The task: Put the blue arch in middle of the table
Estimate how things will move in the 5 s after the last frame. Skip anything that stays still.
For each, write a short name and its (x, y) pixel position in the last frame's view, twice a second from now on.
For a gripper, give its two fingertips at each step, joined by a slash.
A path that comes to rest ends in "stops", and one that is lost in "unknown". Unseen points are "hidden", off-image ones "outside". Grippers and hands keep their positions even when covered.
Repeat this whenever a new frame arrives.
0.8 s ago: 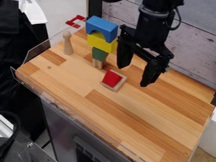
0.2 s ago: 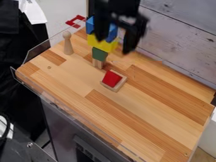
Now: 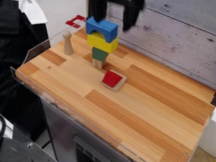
blue arch block: (102, 29) (102, 29) (102, 29) (102, 29) (102, 29) (102, 29) (104, 24) (118, 12) (145, 46) (151, 92) (147, 103)
black robot gripper: (98, 21)/(126, 30) (86, 12)/(115, 13) (79, 15)/(105, 8) (89, 20)/(107, 9) (92, 23)/(108, 14) (95, 31)/(106, 22) (98, 32)/(107, 25) (107, 19)/(123, 14) (132, 51)/(154, 51) (141, 91)/(160, 100) (138, 99)/(156, 112)

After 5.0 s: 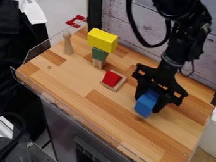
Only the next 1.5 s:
blue arch block: (147, 103) (145, 106) stops
black robot gripper: (138, 99)/(156, 112) (133, 96)/(158, 109) (133, 67)/(163, 78) (119, 48)/(146, 57)

